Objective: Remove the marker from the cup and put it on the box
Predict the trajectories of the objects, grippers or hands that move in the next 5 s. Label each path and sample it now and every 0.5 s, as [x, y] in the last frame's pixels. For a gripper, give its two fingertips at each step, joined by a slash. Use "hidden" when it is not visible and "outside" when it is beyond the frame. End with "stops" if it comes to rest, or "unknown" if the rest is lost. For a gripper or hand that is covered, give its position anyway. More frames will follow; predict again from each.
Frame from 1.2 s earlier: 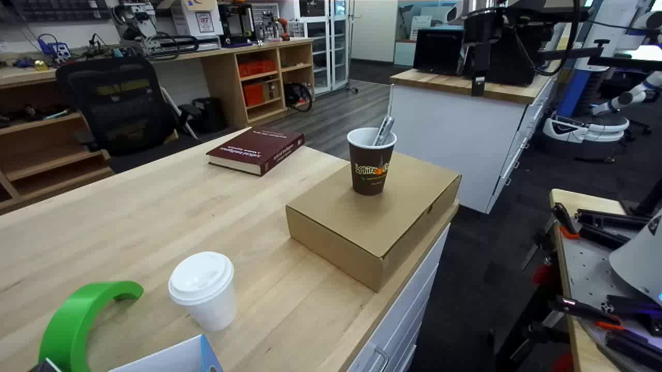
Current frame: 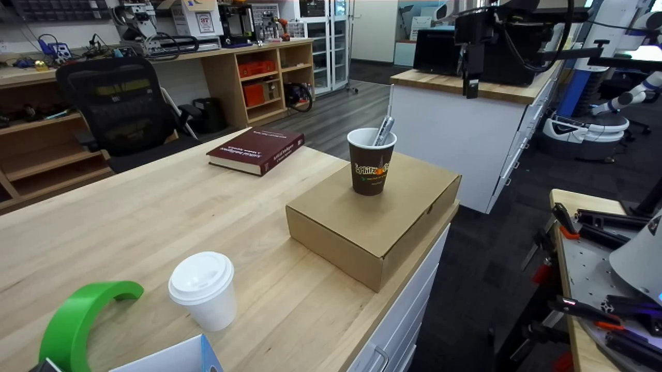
gray marker with black cap: [374, 151] [374, 151] [374, 151] [374, 151] [374, 151] [374, 151] [374, 151] [374, 151] [370, 151] [365, 149] [364, 125]
gripper: [468, 95]/[472, 98] [451, 86]/[460, 94] [432, 74]/[444, 83] [416, 65]/[429, 76] [401, 73]/[416, 86] [388, 99]/[400, 114] [385, 106]/[398, 121] [384, 116]/[398, 130] [382, 126]/[389, 134] [381, 127]/[384, 132] [380, 107]/[384, 111]

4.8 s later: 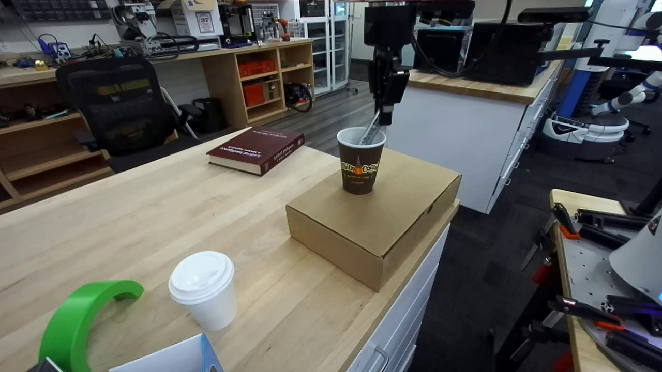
gray marker with black cap: [364, 143] [364, 100] [369, 82] [375, 92] [385, 121] [395, 143] [405, 162] [412, 176] [417, 181] [419, 184] [422, 188]
gripper: [380, 120]/[384, 124] [382, 79]/[386, 83] [390, 47]/[393, 50] [392, 74]/[393, 78] [399, 103]/[400, 107] [408, 120]/[409, 125] [429, 157]/[432, 162] [439, 171]/[447, 183] [440, 170]/[448, 184] [439, 167]/[450, 185] [447, 130]/[464, 152]

